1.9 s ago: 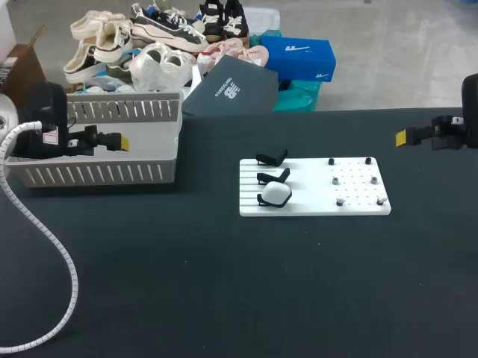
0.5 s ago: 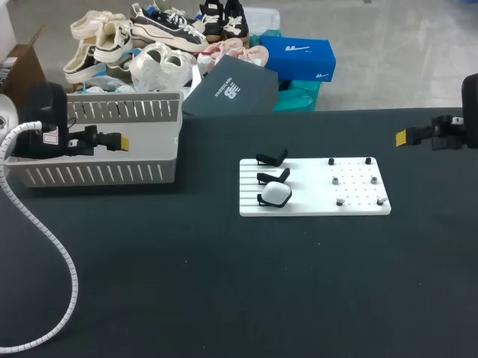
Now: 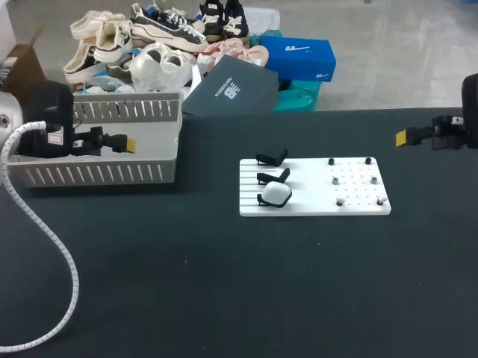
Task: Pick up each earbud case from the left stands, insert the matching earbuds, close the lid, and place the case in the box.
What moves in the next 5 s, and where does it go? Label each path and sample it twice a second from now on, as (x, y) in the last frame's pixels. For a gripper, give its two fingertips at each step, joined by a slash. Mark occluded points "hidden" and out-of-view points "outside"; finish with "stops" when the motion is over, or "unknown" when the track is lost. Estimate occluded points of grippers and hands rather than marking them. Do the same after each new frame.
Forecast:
robot's left gripper: (100, 151)/(134, 148) (131, 128)/(155, 142) (178, 130)/(185, 158) (205, 145)/(204, 173) (221, 155)/(220, 184) (234, 170)/(235, 194) (249, 175)/(250, 196) (256, 181)/(257, 198) (265, 186)/(266, 202) (270, 190)/(271, 204) (272, 190)/(273, 203)

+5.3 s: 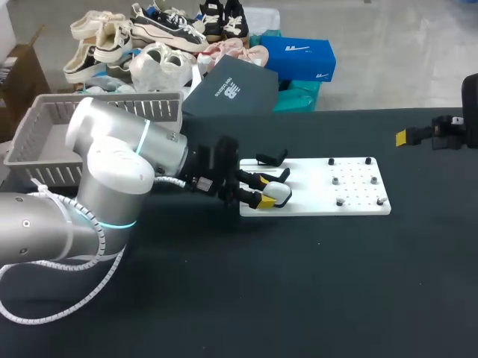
white earbud case: (276, 193) (276, 193) (276, 192) (277, 185) (280, 177) (286, 179) (289, 183) (290, 185) (297, 186) (305, 186) (314, 187)
robot's left gripper: (272, 191)/(273, 204) (272, 190)/(273, 203) (273, 193)/(274, 201) (273, 188)/(273, 196) (279, 176)/(278, 185) (286, 180)/(285, 190) (287, 182)/(287, 193) (286, 183)/(286, 194) (304, 193)/(304, 204) (308, 189)/(308, 199) (313, 187)/(313, 197)
robot's right gripper: (400, 142)/(433, 145) (400, 142)/(433, 145) (400, 142)/(433, 145) (400, 142)/(433, 145) (400, 142)/(433, 145) (400, 142)/(433, 145) (400, 142)/(433, 145) (400, 142)/(433, 145) (400, 142)/(433, 145) (391, 153)/(423, 148) (373, 182)/(403, 170)

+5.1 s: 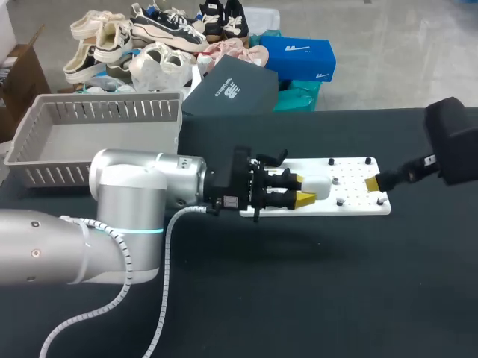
robot's right gripper: (371, 185)/(401, 172) (352, 203)/(382, 186) (332, 206)/(362, 189) (324, 200)/(356, 186) (325, 195)/(358, 181) (326, 194)/(359, 180) (324, 193)/(357, 179) (324, 186)/(357, 172) (332, 168)/(365, 152) (367, 189)/(402, 169) (373, 198)/(402, 182)

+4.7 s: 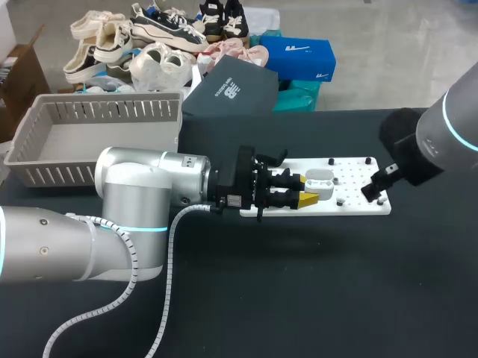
white earbud: (382, 200) (382, 200) (382, 200) (382, 200) (382, 200) (382, 200) hidden hidden hidden hidden (345, 174)
robot's right gripper: (369, 196)/(406, 176) (374, 200)/(403, 184) (373, 203)/(401, 188) (377, 203)/(397, 192) (377, 204)/(394, 195) (382, 203)/(390, 199) (382, 202)/(389, 199) (383, 187)/(390, 184) (378, 167)/(385, 163) (357, 176)/(365, 172) (339, 180)/(347, 177)

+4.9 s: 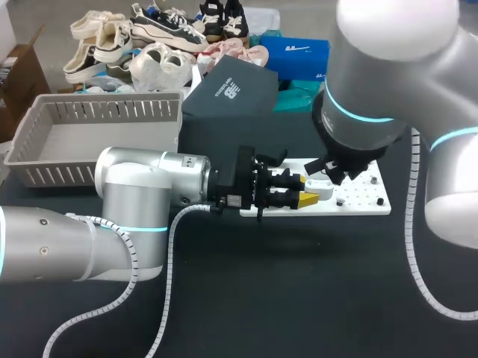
white earbud: (346, 175) (342, 174) (349, 172) (339, 176) (334, 176) (329, 177) (330, 181) (325, 181) (325, 182) stops
robot's right gripper: (341, 180)/(349, 176) (339, 180)/(347, 176) (347, 178)/(357, 177) (339, 182)/(348, 182) (339, 181)/(348, 182) (331, 176)/(339, 178) (332, 180)/(340, 182) (326, 179)/(334, 181) (326, 180)/(334, 182) stops

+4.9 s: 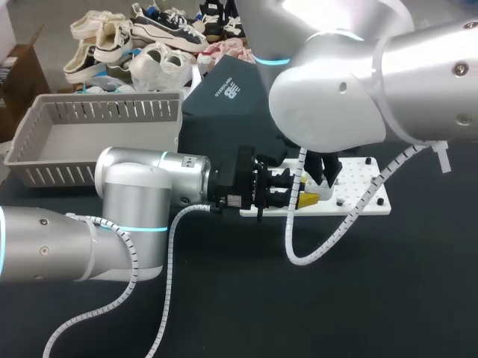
white earbud case: (319, 185) (319, 185) (318, 186) (318, 186) (317, 184) (314, 182) (304, 183) (292, 185) (284, 184) stops
white earbud: (324, 186) (324, 185) (324, 185) (323, 184) (323, 182) (321, 181) (311, 182) (299, 184) (291, 183) stops
robot's left gripper: (318, 188)/(318, 197) (318, 188)/(318, 197) (318, 188)/(318, 198) (317, 188)/(317, 198) (318, 188)/(318, 197) (312, 183)/(312, 193) (303, 186)/(304, 196) (291, 188)/(291, 198) (281, 186)/(281, 196) stops
robot's right gripper: (325, 183)/(333, 185) (326, 185)/(333, 187) (324, 185)/(334, 187) (320, 184)/(336, 188) (324, 173)/(345, 180) (350, 174)/(372, 184) (354, 167)/(378, 179) (346, 180)/(370, 193) (336, 191)/(358, 200) (333, 191)/(354, 198) (336, 194)/(356, 203)

